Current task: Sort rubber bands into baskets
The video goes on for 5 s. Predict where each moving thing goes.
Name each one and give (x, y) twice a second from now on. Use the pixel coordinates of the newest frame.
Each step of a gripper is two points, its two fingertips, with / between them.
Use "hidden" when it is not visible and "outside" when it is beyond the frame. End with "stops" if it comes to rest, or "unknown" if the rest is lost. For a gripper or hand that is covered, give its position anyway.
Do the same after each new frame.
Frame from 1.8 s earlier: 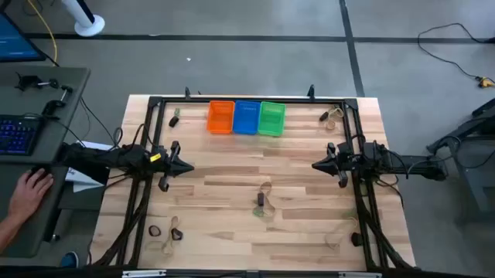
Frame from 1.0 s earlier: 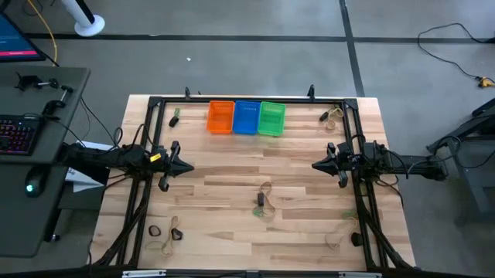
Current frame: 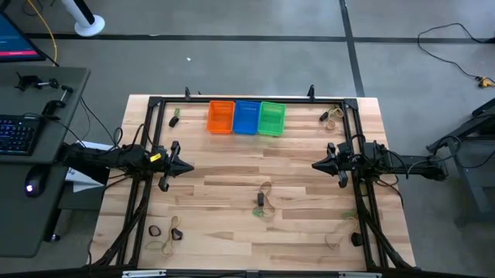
robot's right gripper: (312, 166)/(312, 166) (312, 166)/(312, 166) (312, 166)/(312, 166) (316, 152)/(316, 152) (281, 184)/(281, 184) (264, 183)/(269, 179) (268, 185)/(273, 178) (267, 186)/(271, 181) (266, 179)/(266, 178) (269, 168)/(269, 168) (268, 188)/(273, 180)

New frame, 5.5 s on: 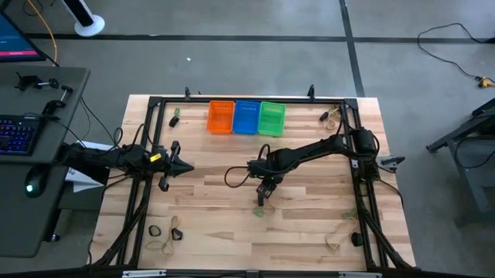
tan rubber band: (267, 199) hidden (261, 116) (263, 117) (266, 118) stops
robot's right gripper: (269, 183)/(272, 179) (259, 173)/(259, 173) (263, 123)/(263, 123) (270, 109)/(270, 109) (269, 113)/(274, 111) (300, 117)/(309, 112) (321, 126)/(330, 126) (322, 124)/(331, 124) (322, 126)/(329, 126) (323, 127)/(327, 127) (320, 128)/(320, 128)

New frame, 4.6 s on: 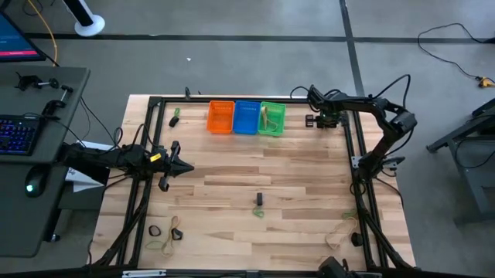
tan rubber band: (334, 118) hidden (295, 125) (277, 124) (273, 120) (270, 118) (272, 120) stops
robot's right gripper: (323, 127)/(326, 127) (319, 125)/(319, 125) (285, 111)/(285, 111) (271, 114)/(271, 114) (262, 103)/(262, 103) (271, 116)/(271, 116) (273, 115)/(273, 115) (270, 116)/(276, 115) (280, 143)/(287, 139) (330, 226)/(340, 218) (324, 234)/(337, 232)

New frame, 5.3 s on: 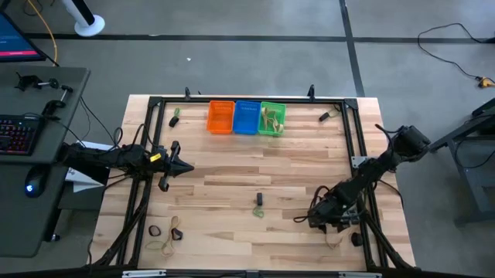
tan rubber band: (340, 233) (336, 223) (278, 143) (266, 121) stops
black elastic band: (260, 199) (260, 199) (245, 191) (241, 189) stops
robot's right gripper: (326, 232)/(337, 232) (320, 227)/(320, 227) (263, 155)/(263, 155) (274, 109)/(274, 109) (268, 114)/(268, 114) (270, 118)/(271, 117) (266, 111)/(274, 109) (258, 117)/(263, 111) (249, 126)/(252, 119) (244, 182)/(242, 171) (243, 193)/(242, 182)

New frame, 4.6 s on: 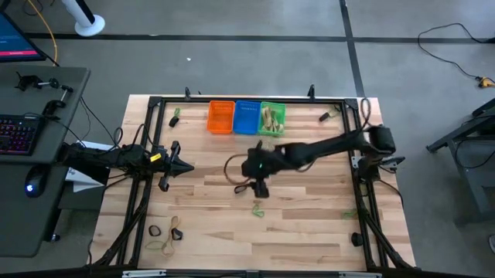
black elastic band: (241, 188) (241, 188) hidden hidden (249, 123) stops
black elastic band: (324, 117) (324, 117) (324, 117) hidden (324, 117) (324, 117) (324, 117) (324, 117) (324, 117) (324, 117) (250, 117)
robot's right gripper: (244, 186)/(243, 175) (244, 194)/(242, 183) (242, 194)/(241, 188) (236, 131)/(236, 131) (246, 116)/(247, 114) (248, 119)/(256, 113) (307, 113)/(318, 115) (317, 112)/(327, 117) (319, 118)/(324, 120) (317, 100)/(317, 100) (262, 115)/(262, 115)

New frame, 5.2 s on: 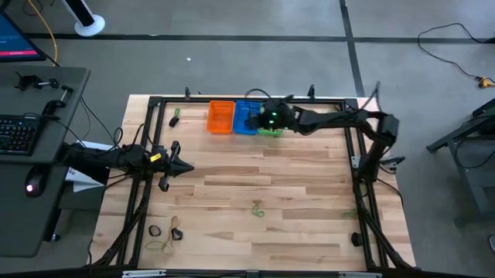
robot's right gripper: (248, 119)/(248, 119) (246, 120)/(247, 120) (242, 123)/(251, 119) (229, 186)/(230, 174) (208, 228)/(208, 214) (193, 233)/(193, 219) (187, 241)/(184, 226) (186, 240)/(184, 226) (193, 200)/(195, 184) (243, 175)/(250, 161) (290, 176)/(301, 167)

